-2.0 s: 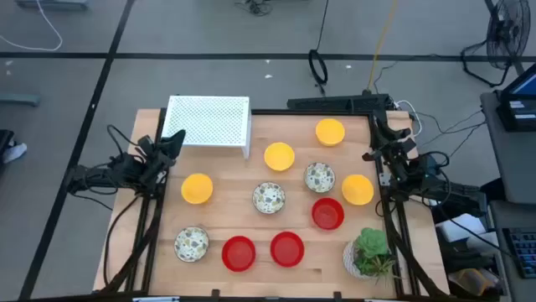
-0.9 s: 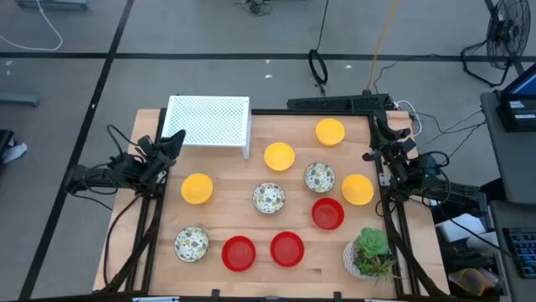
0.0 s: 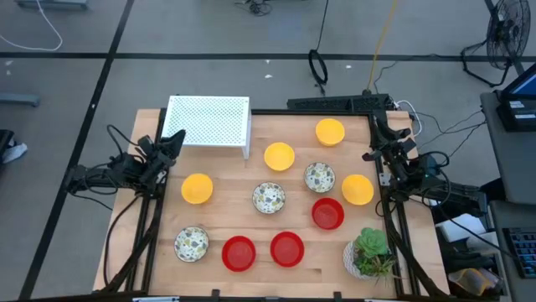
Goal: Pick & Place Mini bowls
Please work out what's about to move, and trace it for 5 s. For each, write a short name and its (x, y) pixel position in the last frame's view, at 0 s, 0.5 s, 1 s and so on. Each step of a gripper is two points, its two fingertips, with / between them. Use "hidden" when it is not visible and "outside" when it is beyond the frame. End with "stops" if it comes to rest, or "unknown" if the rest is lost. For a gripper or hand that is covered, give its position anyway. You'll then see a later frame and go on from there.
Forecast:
robot's left gripper: (185, 130)/(185, 132) (185, 130)/(185, 132) (185, 130)/(185, 132) (185, 130)/(185, 132) (185, 130)/(185, 132) (191, 136)/(192, 142) (223, 167)/(225, 174) (222, 205)/(224, 210) (210, 200)/(213, 205) (199, 197)/(204, 203) (202, 203)/(203, 204)

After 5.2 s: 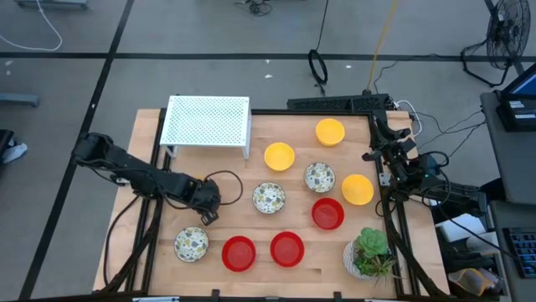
yellow mini bowl: (198, 190) (249, 163) (213, 126) (177, 105) stops
robot's left gripper: (210, 206)/(210, 207) (256, 177)/(256, 177) (223, 125)/(223, 125) (190, 117)/(190, 118) (188, 116)/(188, 116) (187, 114)/(187, 114) (185, 113)/(190, 117) (186, 108)/(192, 113) (233, 117)/(236, 123) (276, 159)/(275, 166) (278, 167)/(278, 174)

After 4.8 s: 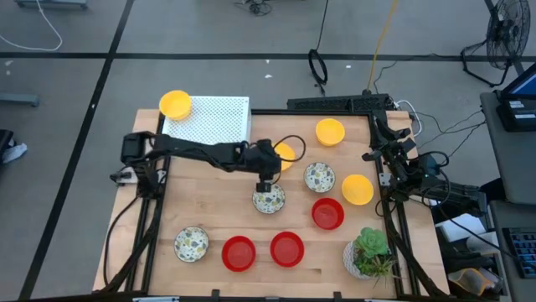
yellow mini bowl: (279, 156) (279, 156) (279, 156) (278, 155) (279, 137) (225, 108) (176, 101) (171, 99) (174, 99) (175, 102) hidden
robot's left gripper: (279, 165)/(279, 172) (277, 166)/(277, 173) (278, 166)/(277, 173) (278, 170)/(278, 170) (287, 156)/(287, 156) (234, 118)/(234, 119) (189, 113)/(190, 113) (181, 104)/(181, 104) (185, 105)/(186, 106) (185, 102)/(190, 106) (214, 109)/(223, 116)

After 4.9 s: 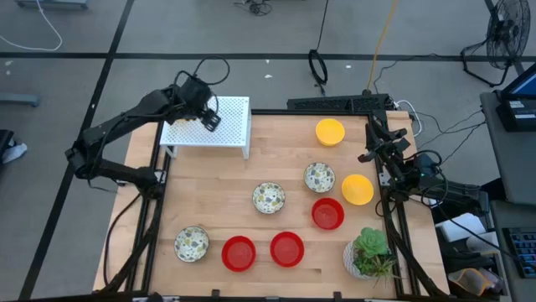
robot's left gripper: (204, 106)/(214, 113) (240, 122)/(245, 130) (250, 143)/(251, 149) (253, 148)/(254, 154) (254, 148)/(256, 154) (255, 148)/(256, 153) stops
robot's right gripper: (367, 124)/(371, 121) (367, 124)/(371, 121) (367, 124)/(372, 121) (370, 123)/(371, 122) (370, 123)/(371, 121) (371, 123)/(371, 122) (352, 136)/(353, 133) (329, 141)/(332, 137) (326, 138)/(331, 134) (322, 137)/(328, 133) (315, 139)/(320, 135)

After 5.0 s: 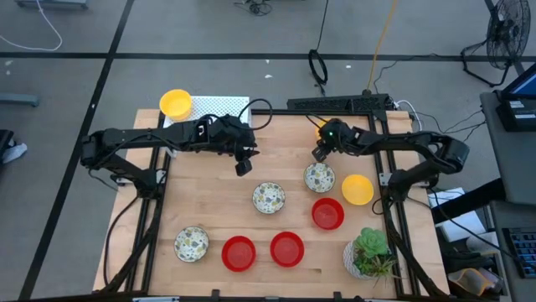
yellow mini bowl: (330, 132) (327, 136) (297, 155) (293, 166) (289, 176) (285, 187) (272, 170) (227, 113) (189, 97) (176, 98) (176, 101)
robot's left gripper: (258, 146)/(259, 152) (258, 146)/(259, 152) (266, 146)/(266, 152) (277, 168)/(274, 180) (282, 191)/(275, 205) (278, 202)/(277, 203) (272, 191)/(272, 192) (239, 127)/(239, 128) (191, 97)/(192, 98) (191, 100)/(192, 101) (189, 103)/(190, 104)
robot's right gripper: (315, 139)/(320, 135) (313, 143)/(313, 143) (293, 163)/(293, 163) (288, 186)/(288, 186) (290, 195)/(290, 195) (291, 195)/(289, 192) (309, 187)/(307, 178) (323, 182)/(325, 175) stops

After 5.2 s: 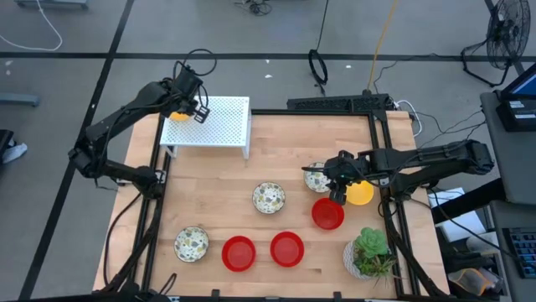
yellow mini bowl: (358, 190) (358, 190) (358, 190) (358, 190) (358, 190) (358, 190) (358, 189) (354, 185) (334, 181) (295, 185) (277, 194)
robot's left gripper: (189, 103)/(191, 105) (186, 101)/(195, 107) (199, 96)/(206, 101) (221, 101)/(225, 107) (230, 111)/(232, 117) (229, 111)/(232, 117) (229, 111)/(232, 118) (233, 116)/(234, 124) (253, 140)/(253, 148) (271, 176)/(267, 185) (278, 183)/(271, 201)
robot's right gripper: (324, 184)/(326, 176) (333, 181)/(335, 173) (356, 201)/(361, 196) (348, 198)/(352, 192) (348, 198)/(352, 192) (345, 197)/(349, 191) (343, 199)/(347, 193) (346, 199)/(346, 199) (319, 194)/(319, 194) (295, 197)/(295, 197) (283, 207)/(283, 207)

